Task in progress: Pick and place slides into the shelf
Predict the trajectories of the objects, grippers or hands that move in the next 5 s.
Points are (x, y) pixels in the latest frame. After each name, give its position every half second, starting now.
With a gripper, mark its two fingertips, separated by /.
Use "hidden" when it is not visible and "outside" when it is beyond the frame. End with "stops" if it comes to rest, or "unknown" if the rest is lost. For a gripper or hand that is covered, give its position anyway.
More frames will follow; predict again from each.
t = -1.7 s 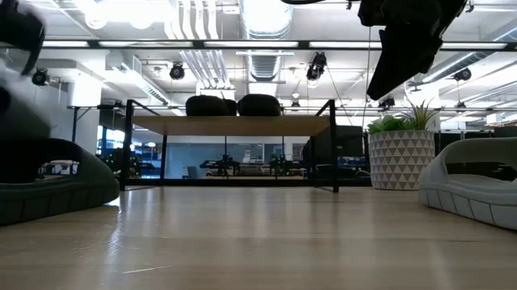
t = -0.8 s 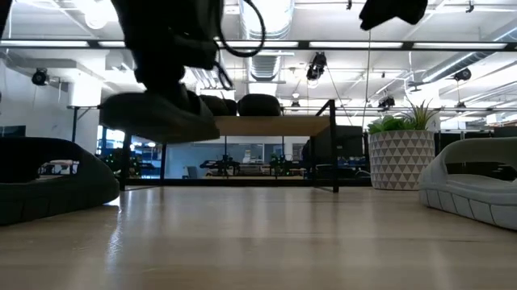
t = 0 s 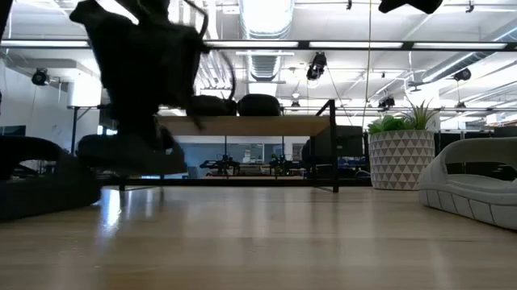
dark slide sandal: (132, 152) (134, 164) (134, 166) (135, 167) (135, 168) (135, 168) (140, 170) (147, 174) (154, 175) (162, 175) (169, 175)
robot's left gripper: (149, 150)/(149, 150) (146, 145)/(148, 154) (146, 130)/(149, 138) (161, 67)/(168, 52) (137, 91)/(137, 90) (127, 138)/(127, 138) (124, 161)/(124, 161) (126, 177)/(126, 177) (129, 191)/(129, 191) (160, 177)/(160, 177) (166, 151)/(166, 151)
robot's right gripper: (383, 3)/(382, 10) (384, 3)/(383, 10) (385, 3)/(384, 11) (390, 12)/(389, 18) (390, 13)/(388, 19) (387, 14)/(386, 20) (387, 14)/(387, 20) (386, 18)/(386, 24) stops

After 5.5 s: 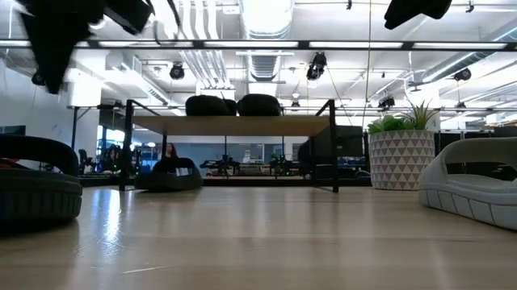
dark slide sandal: (34, 182) (34, 182) (34, 182) (33, 182) (37, 177) (84, 175) (170, 167) (199, 166) (200, 177) stops
robot's left gripper: (56, 91)/(56, 91) outside outside (16, 139)/(4, 157) outside (74, 143)/(74, 143) (184, 138)/(184, 138) (197, 141)/(198, 141) (189, 147)/(192, 154) (183, 105)/(181, 100) (202, 120)/(202, 119)
robot's right gripper: (388, 22)/(388, 28) (378, 31)/(378, 35) stops

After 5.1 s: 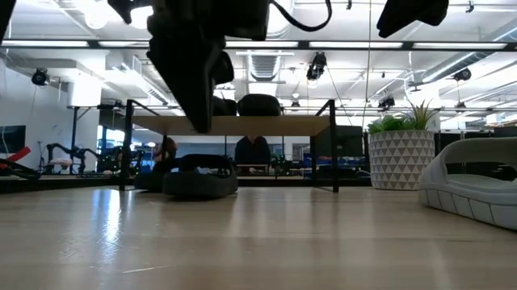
dark slide sandal: (200, 177) (200, 177) (205, 177) (209, 176) stops
robot's left gripper: (207, 123)/(207, 123) (186, 171)/(186, 171) (201, 189)/(201, 189) (208, 182)/(208, 182) (209, 169)/(209, 169) (200, 71)/(200, 71) (134, 52)/(134, 52) (100, 100)/(100, 100) (127, 109)/(127, 109) (143, 126)/(143, 126) (134, 121)/(134, 121)
robot's right gripper: (381, 31)/(382, 36) (388, 24)/(389, 30) (395, 31)/(395, 36) (396, 32)/(396, 37) (395, 32)/(396, 37) (395, 32)/(396, 36) (388, 32)/(389, 35) (388, 32)/(389, 35) (389, 32)/(390, 35) (393, 32)/(394, 36) (396, 36)/(397, 39)

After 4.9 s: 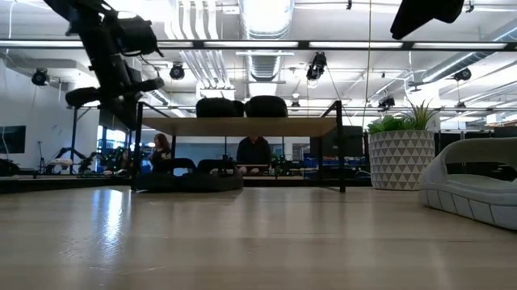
light gray slide sandal: (478, 184) (478, 184) (478, 184) (478, 184) (478, 184) (478, 184) (474, 182) (404, 154) (339, 158) (279, 172) (253, 171)
robot's left gripper: (136, 124)/(136, 124) (148, 51)/(148, 51) outside outside (104, 14)/outside (22, 20)/(12, 14) (7, 14)/outside (20, 39)/(13, 35) (50, 64)/(49, 61) (46, 78)/(45, 76) (40, 78)/(37, 76)
robot's right gripper: (394, 35)/(395, 38) (491, 15)/(486, 20) outside outside outside outside/(507, 119) (474, 167)/(468, 141) (385, 150)/(385, 149) (299, 141)/(299, 141) (267, 159)/(267, 158) (260, 156)/(263, 145)

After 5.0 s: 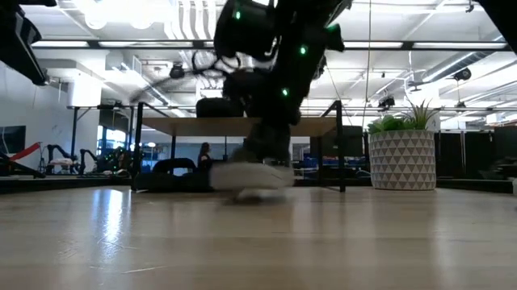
light gray slide sandal: (253, 171) (240, 173) (241, 177) (242, 177) (242, 177) (245, 177) (252, 176) (259, 176) stops
robot's left gripper: (40, 78)/(37, 76) (41, 77)/(38, 75) (40, 79)/(37, 77) (40, 79)/(37, 77) (40, 79)/(37, 77) (39, 83)/(35, 82) (34, 86)/(30, 86) (34, 86)/(30, 85) (35, 86)/(30, 85) (36, 86)/(32, 85) (39, 84)/(35, 83)
robot's right gripper: (260, 156)/(263, 145) (249, 158)/(254, 145) (259, 151)/(263, 140) (245, 93)/(249, 95) (208, 150)/(208, 150) (217, 187)/(217, 187) (234, 190)/(234, 190) (244, 186)/(244, 185) (248, 179)/(248, 179) (305, 119)/(305, 119) (474, 98)/(474, 98)

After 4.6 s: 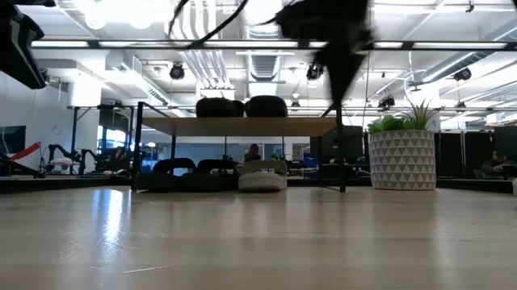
light gray slide sandal: (515, 188) (515, 188) (515, 188) (515, 188) (515, 188) (515, 191) (452, 161) (354, 159) (326, 167) (317, 175) (321, 173)
robot's left gripper: (38, 84)/(35, 84) (39, 84)/(35, 83) (43, 83)/(39, 82) (40, 83)/(36, 83) (41, 83)/(37, 83) (32, 87)/(27, 86) (28, 87)/(24, 86) (27, 87)/(22, 87) (28, 88)/(23, 87) (21, 89)/(16, 89) (21, 89)/(16, 89)
robot's right gripper: (336, 109)/(336, 109) (504, 92)/(504, 92) outside outside outside outside (429, 153)/(429, 152) (317, 158)/(317, 158) (308, 162)/(308, 162) (307, 174)/(308, 164) (311, 169)/(311, 159)

